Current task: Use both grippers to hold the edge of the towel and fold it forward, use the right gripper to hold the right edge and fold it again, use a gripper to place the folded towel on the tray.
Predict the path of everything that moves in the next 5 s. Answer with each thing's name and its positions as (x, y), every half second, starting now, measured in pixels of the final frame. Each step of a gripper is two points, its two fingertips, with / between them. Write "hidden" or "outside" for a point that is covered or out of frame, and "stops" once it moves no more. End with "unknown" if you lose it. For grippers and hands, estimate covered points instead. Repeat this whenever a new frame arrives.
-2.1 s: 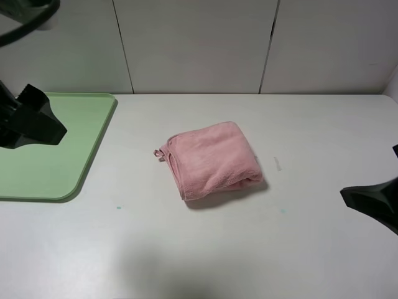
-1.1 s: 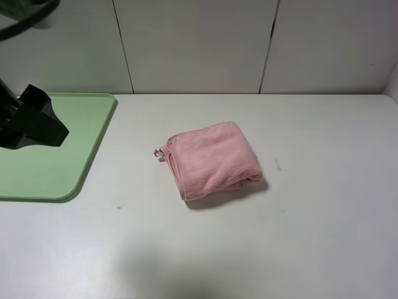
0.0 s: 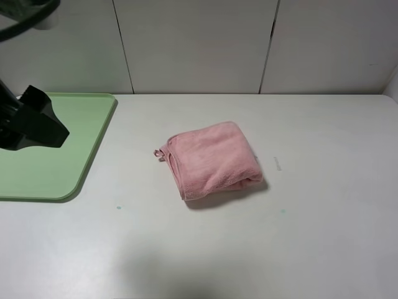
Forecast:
left gripper: (65, 140)/(0, 153) (66, 140)/(2, 153) (110, 144)/(48, 151) (155, 147)/(95, 149) (186, 154)/(133, 158) (195, 165)/(148, 172) (196, 175)/(156, 182) (200, 176)/(164, 184) (203, 171)/(173, 179) (204, 170)/(177, 178) (199, 171)/(189, 175)

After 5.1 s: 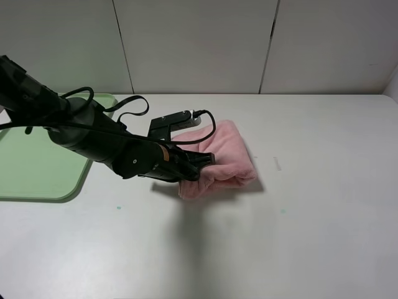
pink folded towel: (211, 159) (211, 159) (194, 164) (163, 162) (125, 150) (91, 139) (62, 131) (41, 130) (32, 135) (33, 146) (31, 149)
left gripper: (198, 171)/(192, 175) (197, 171)/(191, 175) (179, 172)/(172, 175) (145, 164)/(138, 166) (108, 148)/(101, 149) (74, 136)/(67, 136) (44, 127)/(38, 127) (26, 126)/(19, 126) (20, 130)/(6, 129) (34, 136)/(0, 129) (34, 135)/(0, 128)

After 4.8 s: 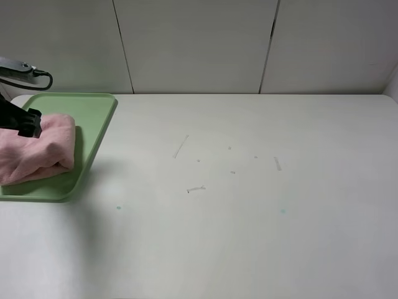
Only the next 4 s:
left gripper: (36, 137)/(0, 130) (30, 133)/(0, 126) (6, 112)/(0, 109) outside outside outside outside outside outside

